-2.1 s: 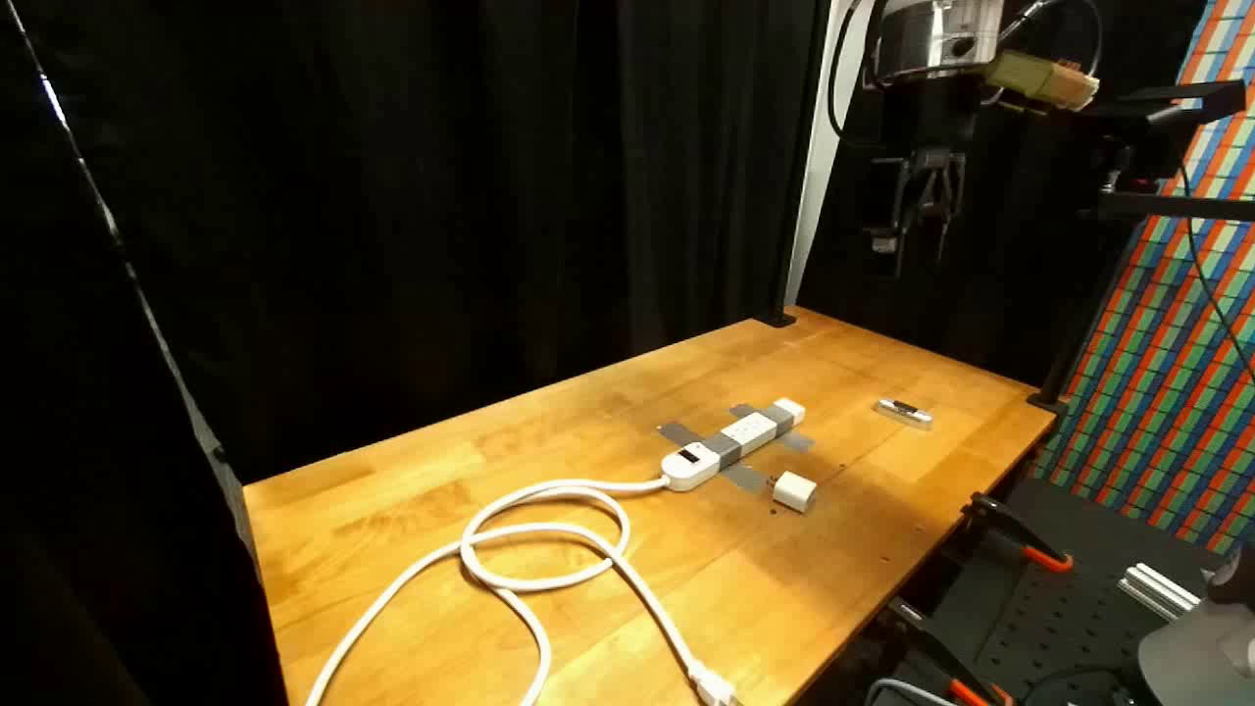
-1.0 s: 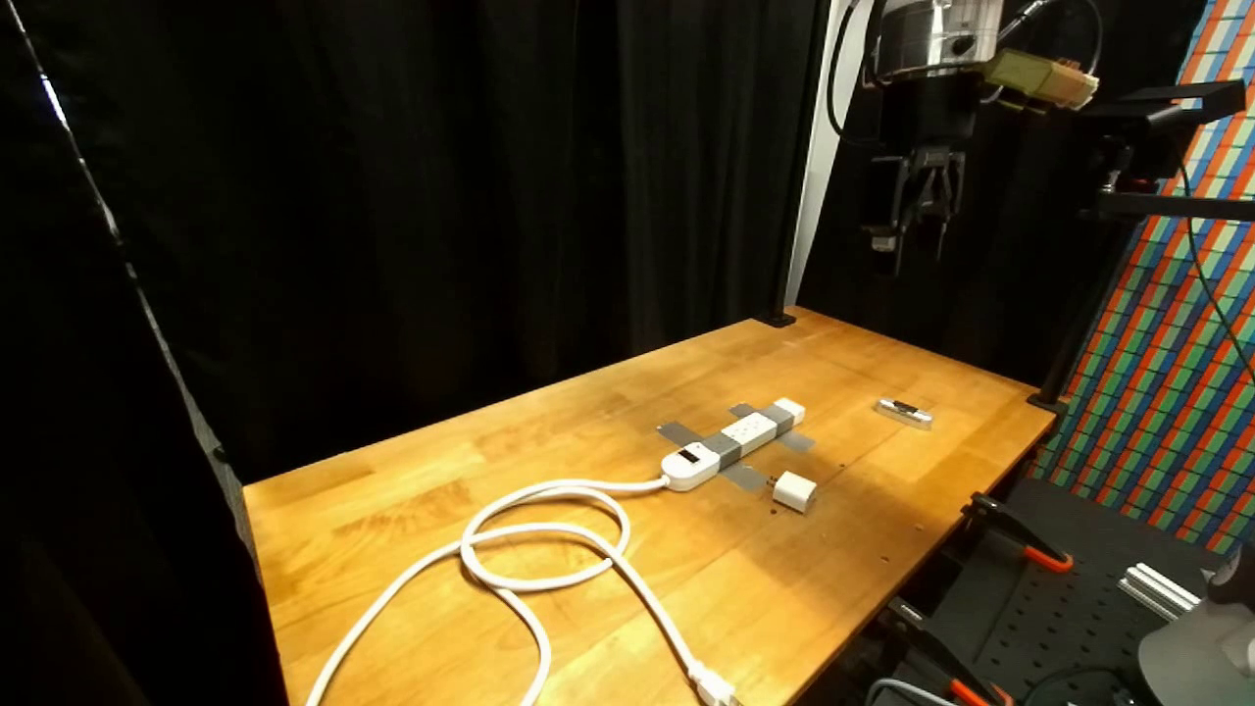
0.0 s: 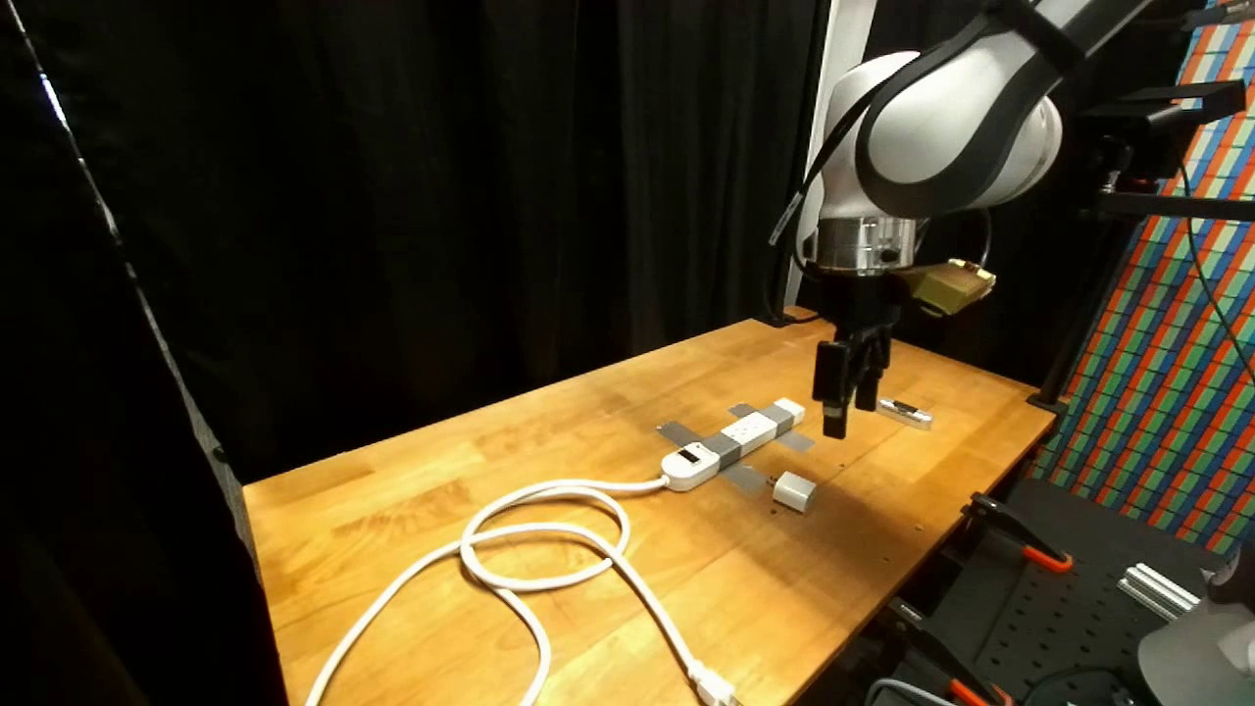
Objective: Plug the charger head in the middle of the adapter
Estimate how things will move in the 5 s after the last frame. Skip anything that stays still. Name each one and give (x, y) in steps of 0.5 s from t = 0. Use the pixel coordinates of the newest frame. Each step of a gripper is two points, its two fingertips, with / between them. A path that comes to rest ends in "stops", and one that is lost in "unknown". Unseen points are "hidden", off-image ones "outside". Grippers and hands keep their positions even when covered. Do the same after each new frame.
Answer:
white charger head: (794, 492) (794, 492) (794, 492) (794, 492) (794, 492) (794, 492) (795, 481) (796, 454) (805, 390) (751, 395) (684, 431)
gripper: (865, 408)/(838, 434) (818, 426)/(788, 450) (814, 447)/(782, 470) (831, 472)/(801, 496) (826, 496)/(809, 517) (817, 480)/(795, 515) (805, 485)/(793, 508) (804, 467)/(794, 485) (813, 391)/(802, 407) (767, 394)/(753, 411) (692, 434)/(675, 450)

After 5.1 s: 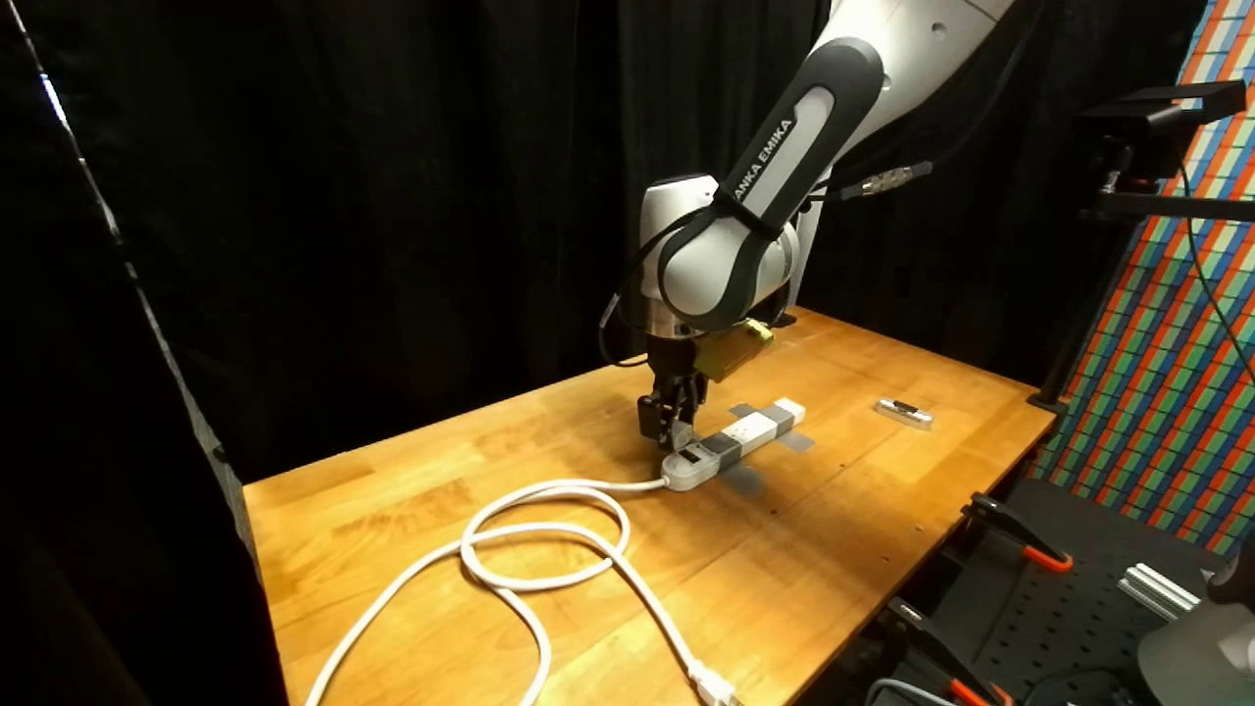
white charger head: (675, 435) (650, 446) (633, 470) (603, 471) (579, 467) stops
gripper: (685, 435)/(668, 451) (658, 447)/(641, 463) (653, 477)/(641, 494) (604, 471)/(590, 489) (594, 434)/(566, 466) (633, 441)/(613, 473) (638, 444)/(625, 467) (628, 444)/(616, 470) (598, 459)/(597, 495) (577, 434)/(580, 473) (571, 420)/(574, 462)

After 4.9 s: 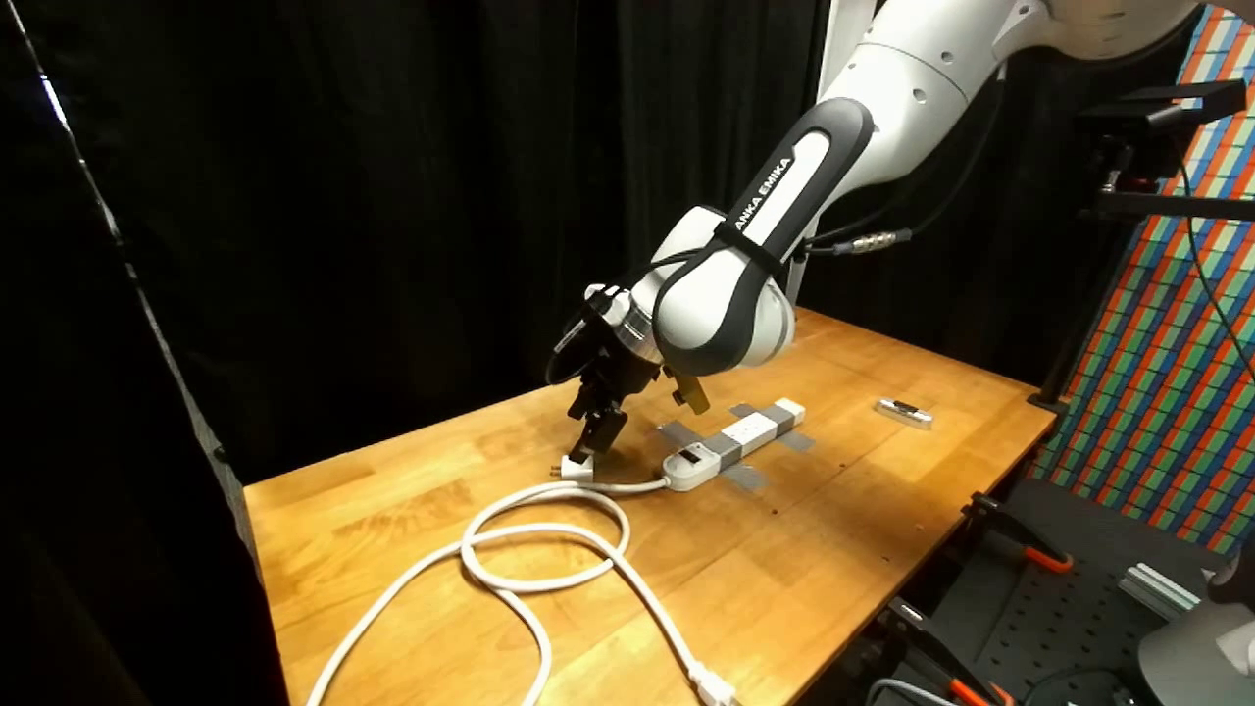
white charger head: (577, 467) (577, 467) (577, 467) (577, 467) (577, 467) (577, 466) (577, 461) (578, 454) (593, 439) (639, 395) (710, 382)
gripper: (571, 418)/(574, 459) (571, 432)/(573, 474) (564, 443)/(562, 486) (552, 440)/(548, 485) (563, 450)/(558, 490) (576, 443)/(572, 482) (582, 441)/(579, 476) (579, 448)/(577, 468) (589, 435)/(587, 455) (635, 378)/(629, 399) (713, 373)/(704, 396)

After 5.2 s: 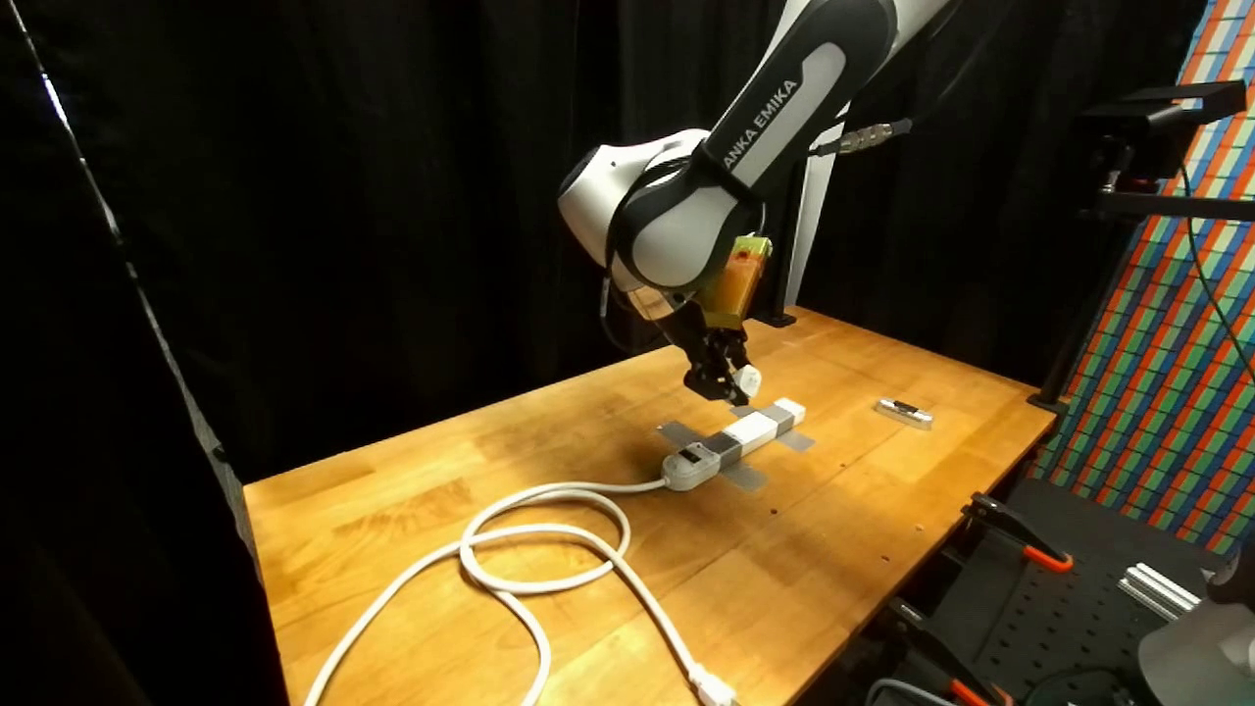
white charger head: (743, 382) (767, 404) (758, 416) (733, 406) (734, 396) (735, 379) (736, 391) (739, 400) (741, 408) stops
gripper: (748, 375)/(740, 400) (768, 399)/(770, 423) (762, 402)/(774, 417) (730, 397)/(746, 403) (735, 385)/(753, 390) (729, 364)/(749, 368) (728, 383)/(748, 389) (731, 398)/(752, 407) stops

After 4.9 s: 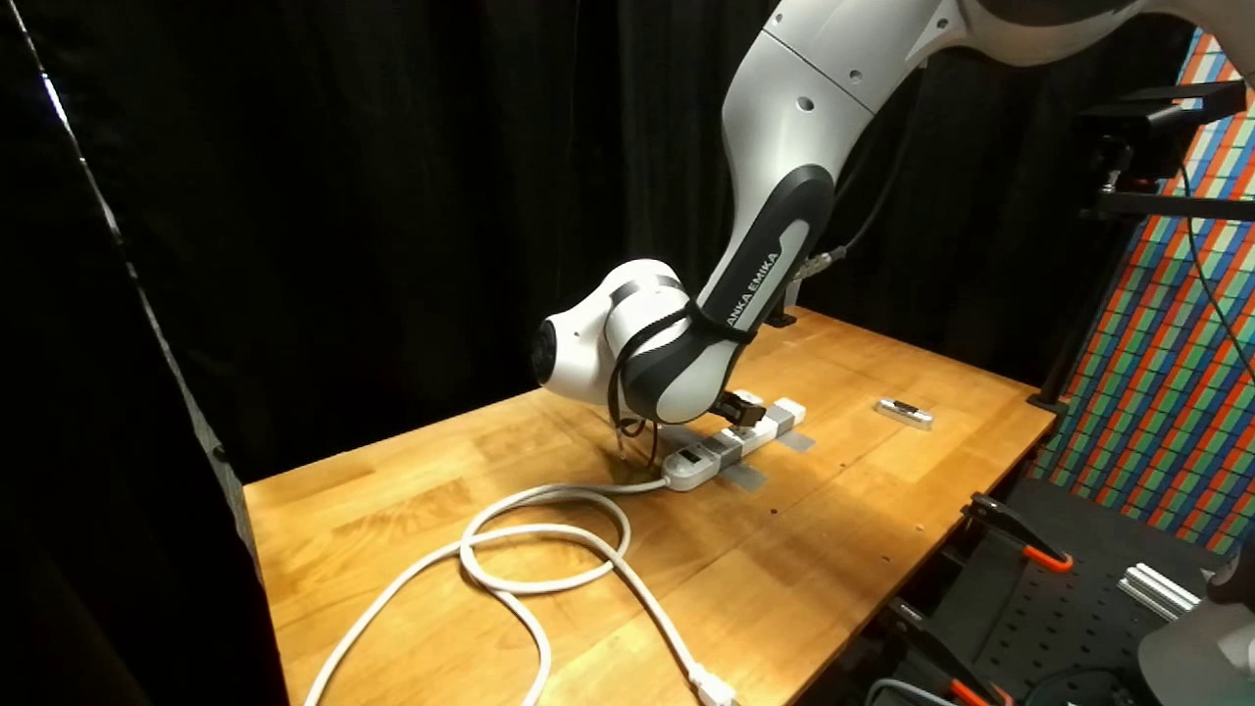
gripper: (737, 400)/(759, 412) (739, 400)/(760, 412) (738, 401)/(760, 413) (738, 402)/(760, 414) (744, 406)/(766, 417) (742, 406)/(765, 416) (738, 404)/(762, 414) (727, 413)/(752, 424) (728, 413)/(752, 424) (717, 432)/(761, 458) (692, 409)/(731, 443)

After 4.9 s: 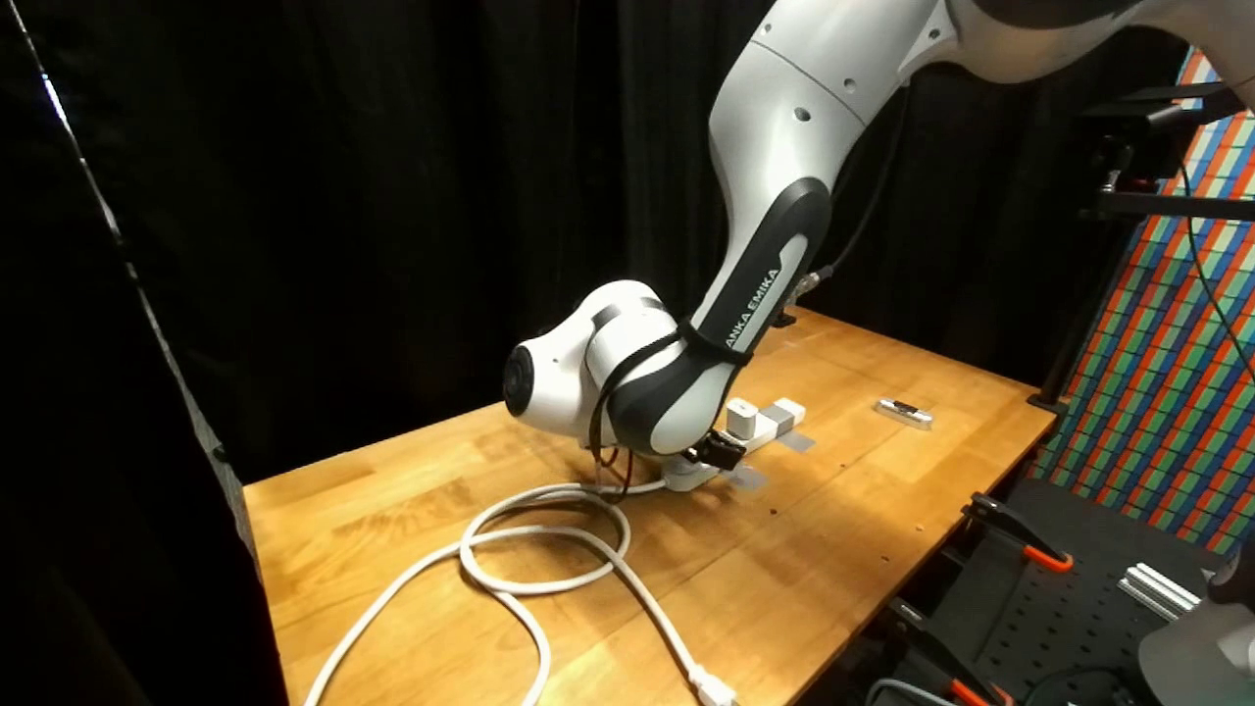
gripper: (698, 417)/(738, 450) (686, 351)/(715, 382) (719, 335)/(729, 341) (736, 370)/(743, 371) (744, 384)/(751, 386) (723, 388)/(729, 390) (725, 385)/(732, 388) (736, 397)/(742, 399) stops

